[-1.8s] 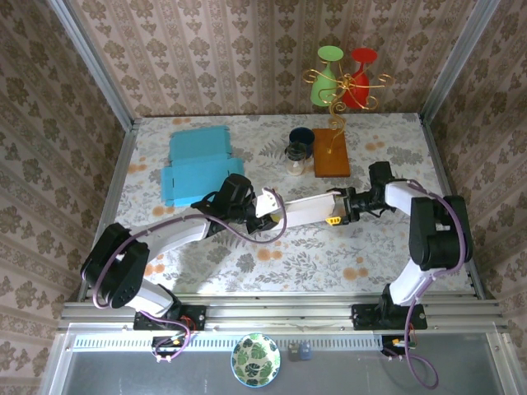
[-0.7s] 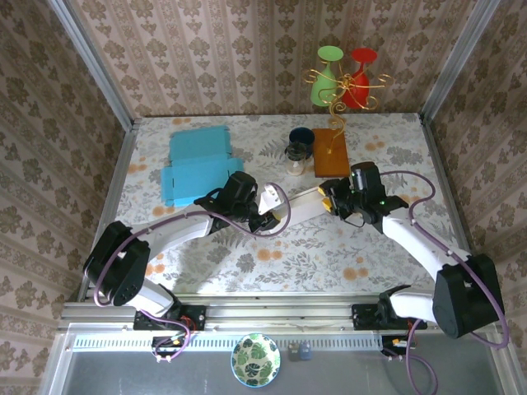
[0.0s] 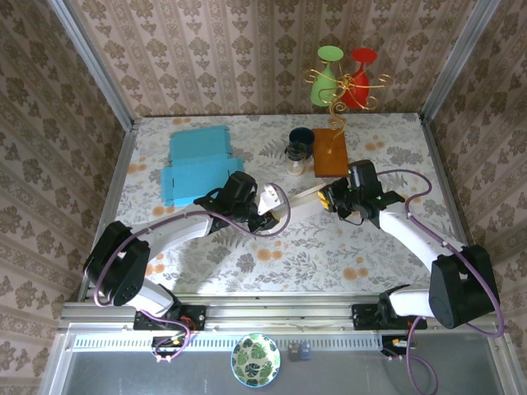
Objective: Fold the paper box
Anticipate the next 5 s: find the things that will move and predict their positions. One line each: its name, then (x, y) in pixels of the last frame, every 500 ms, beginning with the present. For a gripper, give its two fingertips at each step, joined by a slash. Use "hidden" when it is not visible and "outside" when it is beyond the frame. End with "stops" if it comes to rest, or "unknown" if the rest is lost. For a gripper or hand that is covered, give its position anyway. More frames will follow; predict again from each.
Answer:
white paper box: (296, 209) (292, 211) (287, 222) stops
robot's left gripper: (274, 211)/(278, 219) (267, 213)/(269, 220) (262, 222)/(263, 228) (261, 221)/(262, 228) (260, 221)/(262, 228) (260, 221)/(262, 228) (261, 218)/(263, 225) (261, 219)/(263, 225) (260, 219)/(262, 225) (257, 212)/(261, 223) (248, 200)/(256, 210)
robot's right gripper: (320, 194)/(322, 199) (331, 176)/(339, 183) (324, 193)/(335, 192) (315, 200)/(325, 197) (317, 201)/(322, 200) (319, 202)/(321, 201) (321, 200)/(322, 200) (321, 202)/(321, 201) (320, 204)/(321, 204) stops

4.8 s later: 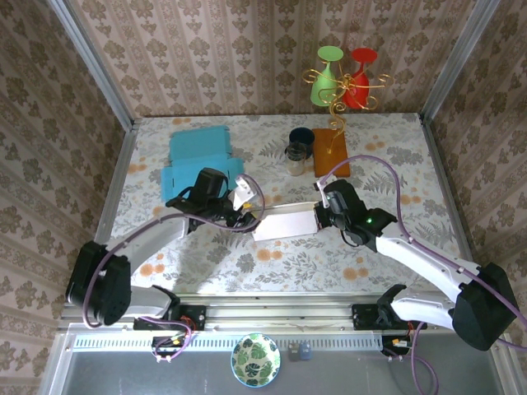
robot's left gripper: (251, 205)/(260, 220) (244, 196)/(252, 202) (248, 215)/(254, 219) (246, 213)/(251, 216) (247, 214)/(250, 215) (248, 214)/(250, 215) (249, 214)/(249, 214) stops

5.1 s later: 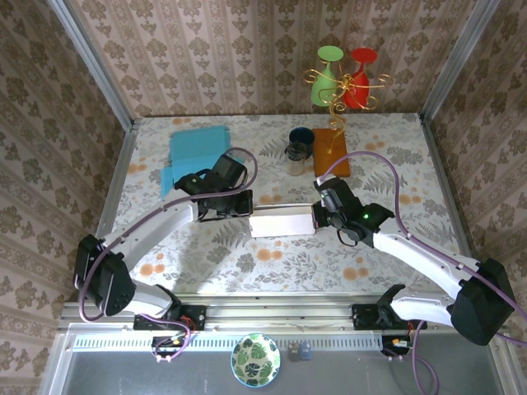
robot's left gripper: (249, 211)/(249, 211) (249, 214)/(249, 214) (249, 214)/(249, 214) (249, 215)/(249, 215) (249, 215)/(249, 215) (249, 215)/(249, 215) (246, 217)/(251, 217) (236, 214)/(247, 211) (243, 221)/(252, 215) (246, 221)/(251, 218) (250, 217)/(252, 215)
robot's right gripper: (317, 207)/(318, 207) (317, 207)/(318, 207) (316, 209)/(329, 210) (323, 193)/(329, 213) (318, 203)/(321, 222) (317, 207)/(319, 217) (318, 209)/(319, 216) stops

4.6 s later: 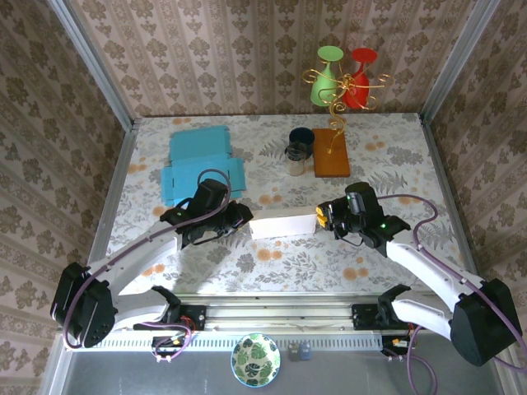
white paper box: (283, 223) (285, 221) (289, 221) (292, 221) (294, 221) (311, 214) (350, 206) stops
blue paper box blank: (202, 167) (202, 167) (202, 167) (202, 167) (202, 167) (202, 167) (202, 167) (202, 167) (202, 167) (208, 171) (224, 186)
robot's left gripper: (247, 221)/(251, 217) (251, 215)/(253, 214) (259, 228)/(262, 227) (253, 240)/(262, 237) (254, 231)/(263, 226) (281, 221)/(284, 219) (325, 206)/(330, 204) (282, 179)/(306, 178) (197, 175)/(221, 163) (184, 196)/(203, 182) (217, 218)/(234, 205)
robot's right gripper: (317, 211)/(318, 217) (319, 212)/(321, 218) (326, 231)/(330, 236) (326, 241)/(334, 248) (323, 225)/(334, 232) (336, 222)/(346, 229) (351, 214)/(361, 221) (349, 208)/(360, 215) (324, 205)/(336, 210) (305, 211)/(316, 215) (292, 214)/(303, 219)

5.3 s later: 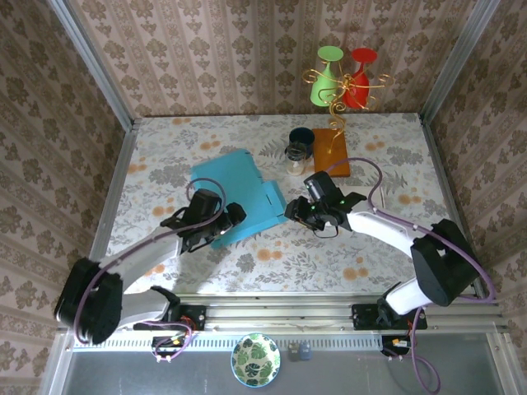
blue paper box blank: (236, 200) (236, 200) (236, 200) (236, 198) (237, 198) (237, 198) (238, 197) (240, 195) (241, 189) (241, 184) (241, 176)
robot's left gripper: (221, 228)/(241, 215) (200, 232)/(216, 213) (195, 201)/(212, 187) (199, 208)/(217, 197) (199, 208)/(217, 198) (199, 208)/(217, 198) (199, 208)/(217, 198) (203, 200)/(227, 196) (229, 206)/(251, 229) (227, 199)/(237, 213) (235, 195)/(236, 196)
robot's right gripper: (287, 215)/(297, 220) (279, 208)/(288, 215) (278, 206)/(284, 214) (281, 205)/(286, 214) (284, 196)/(288, 205) (284, 199)/(288, 208) (284, 200)/(286, 205) (289, 199)/(289, 199) (286, 182)/(286, 183) (290, 182)/(291, 183) (294, 156)/(298, 167)

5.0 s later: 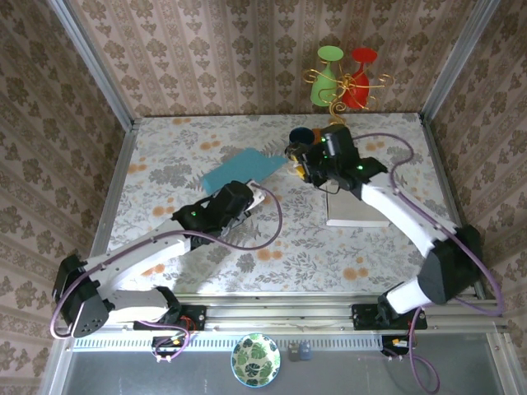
blue paper box blank: (241, 176) hidden hidden hidden (259, 191) (265, 208) (271, 218) (273, 218) stops
robot's left gripper: (235, 196)/(236, 196) (242, 179)/(242, 180) (249, 179)/(249, 179) (248, 178)/(248, 179) (228, 149)/(252, 169) (178, 122)/(216, 128) (178, 173)/(194, 169) (196, 203)/(203, 201) (200, 213)/(206, 212) (211, 208)/(218, 208) (219, 210)/(226, 211)
robot's right gripper: (294, 157)/(298, 168) (295, 136)/(303, 151) (277, 146)/(285, 158) (276, 153)/(277, 154) (277, 154)/(277, 155) (284, 163)/(284, 164) (278, 172)/(279, 173) (274, 177)/(274, 178) (275, 184)/(275, 185) (272, 182)/(272, 182) (270, 180)/(270, 180)

